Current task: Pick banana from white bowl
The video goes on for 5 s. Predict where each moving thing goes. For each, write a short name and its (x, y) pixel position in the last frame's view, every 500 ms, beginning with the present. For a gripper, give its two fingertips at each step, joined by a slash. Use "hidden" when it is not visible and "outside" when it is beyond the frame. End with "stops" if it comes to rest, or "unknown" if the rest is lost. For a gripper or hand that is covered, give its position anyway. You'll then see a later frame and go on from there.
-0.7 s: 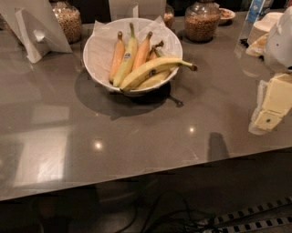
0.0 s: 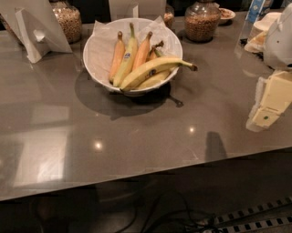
robot gripper: (250, 128)/(245, 48) (228, 112)/(225, 37) (205, 96)/(205, 25) (193, 89)/(193, 22) (182, 83)/(180, 19) (171, 77)/(169, 23) (161, 69)/(159, 40) (160, 72)/(158, 44) (159, 75)/(156, 48) (158, 76)/(154, 50) (156, 78)/(153, 54)

